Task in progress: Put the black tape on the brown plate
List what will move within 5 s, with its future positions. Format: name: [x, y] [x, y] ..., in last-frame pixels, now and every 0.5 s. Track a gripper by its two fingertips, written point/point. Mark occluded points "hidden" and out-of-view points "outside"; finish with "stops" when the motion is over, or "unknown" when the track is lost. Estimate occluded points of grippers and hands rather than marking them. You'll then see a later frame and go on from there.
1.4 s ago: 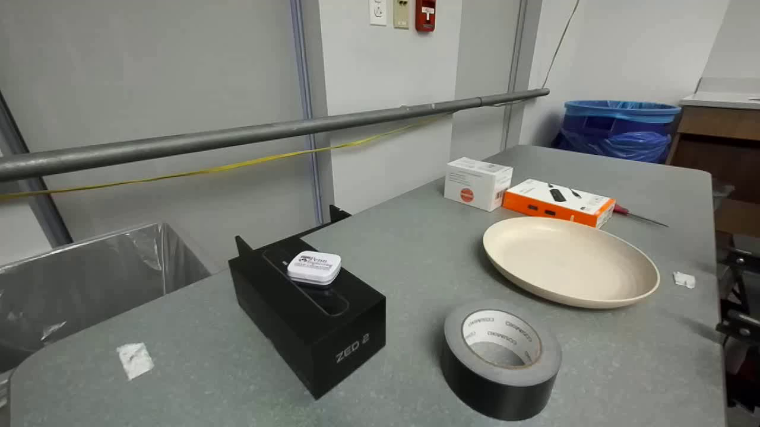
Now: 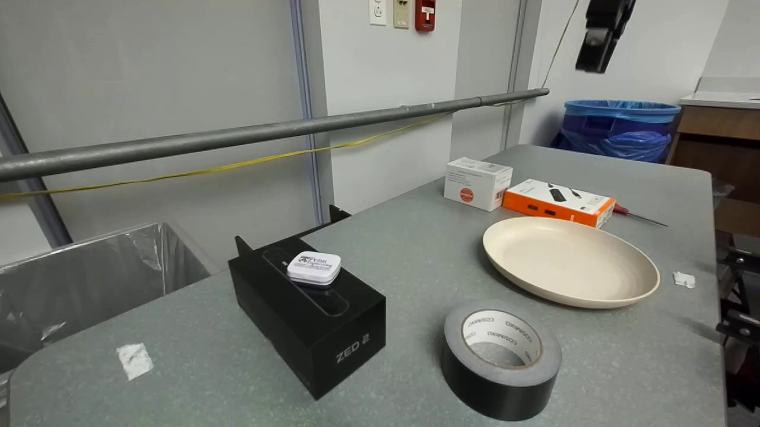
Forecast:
black tape roll: [500, 359] [500, 359] [500, 359] [500, 359] [500, 359] [500, 360] [493, 332] [484, 296] [504, 250] [559, 216] [581, 229]
gripper: [595, 70]/[587, 68] [592, 148]/[596, 162] [588, 150]/[592, 164] [551, 209]/[559, 238] [521, 272]/[533, 316] [508, 310]/[519, 358] [487, 316]/[489, 331] [476, 293]/[475, 305] [504, 218]/[501, 224] [567, 195]/[565, 199] [592, 212]/[590, 217]

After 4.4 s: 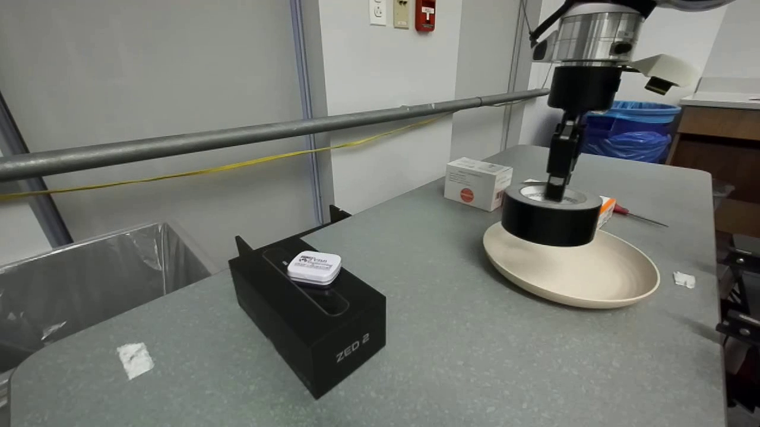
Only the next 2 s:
black tape roll: [551, 215] [585, 224] [566, 246] [560, 251] [559, 251]
gripper: [557, 195]/[554, 199] [592, 207]/[589, 211] [575, 228]/[571, 233] [563, 220]/[552, 233] [559, 206]/[541, 223]

